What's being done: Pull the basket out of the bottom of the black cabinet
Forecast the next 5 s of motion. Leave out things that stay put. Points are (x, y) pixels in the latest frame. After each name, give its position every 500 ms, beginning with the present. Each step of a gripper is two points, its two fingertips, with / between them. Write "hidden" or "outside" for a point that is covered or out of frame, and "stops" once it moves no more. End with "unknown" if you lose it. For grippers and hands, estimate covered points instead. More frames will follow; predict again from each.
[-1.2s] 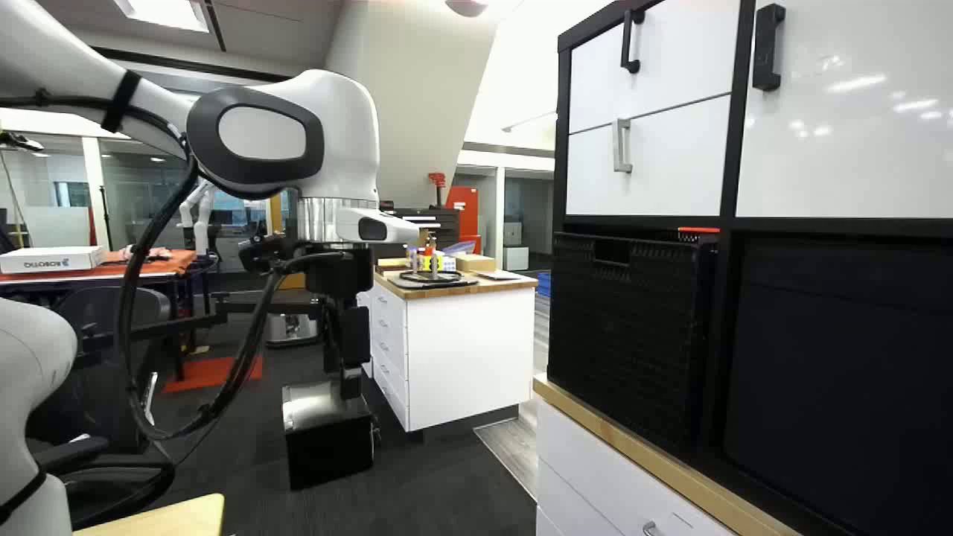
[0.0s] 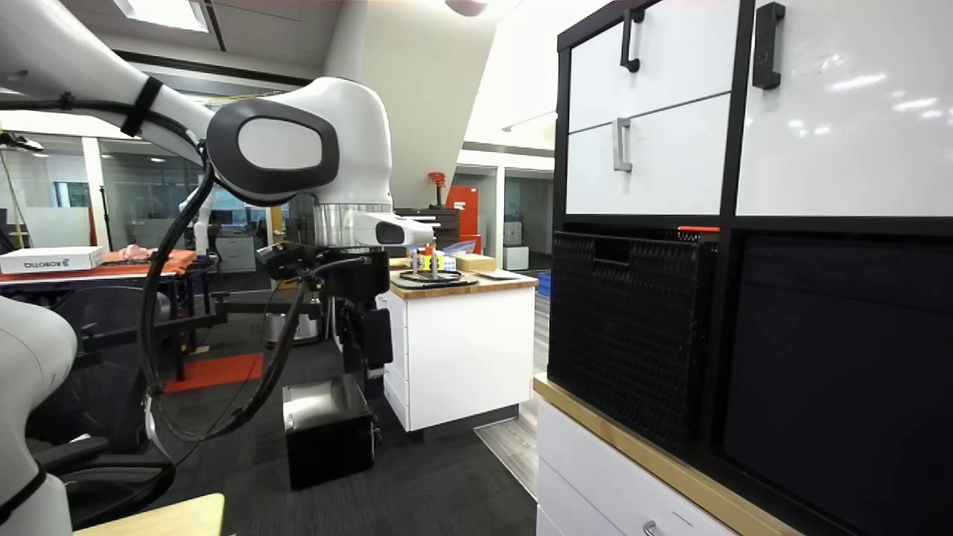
gripper: (373, 395)/(353, 372) (440, 385)/(407, 367) (504, 360)/(459, 352) (528, 320)/(480, 325) (538, 279)/(494, 298) (549, 243)/(509, 268) (561, 223)/(524, 251) (566, 228)/(532, 257) (574, 232)/(542, 260) (581, 238)/(551, 265) (578, 247)/(563, 261)

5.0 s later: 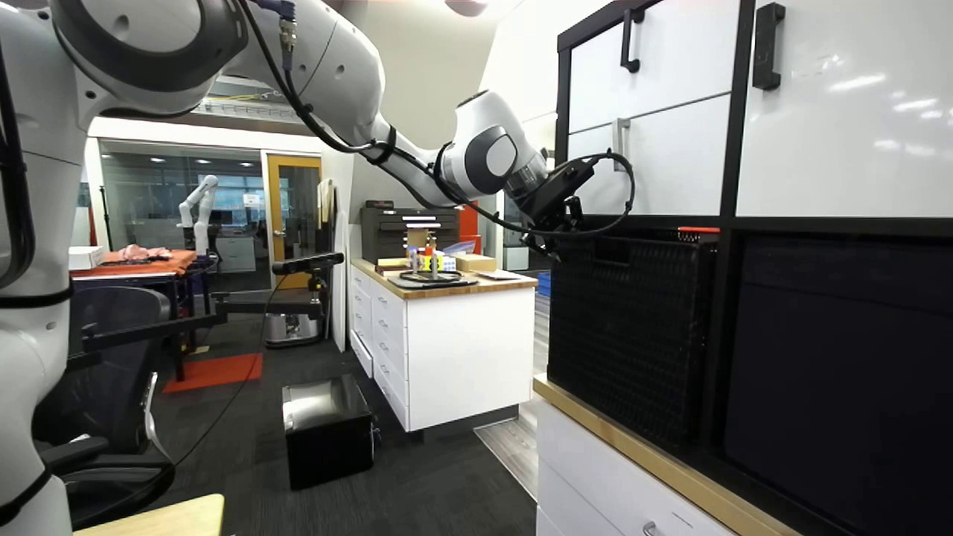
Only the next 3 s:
black woven basket: (634, 333) (629, 336) (617, 339) (608, 342) stops
gripper: (578, 247)/(563, 261) (559, 256)/(556, 258) (533, 253)/(531, 255) (522, 248)/(507, 256) (525, 222)/(489, 241) (519, 217)/(470, 231) (522, 210)/(471, 214)

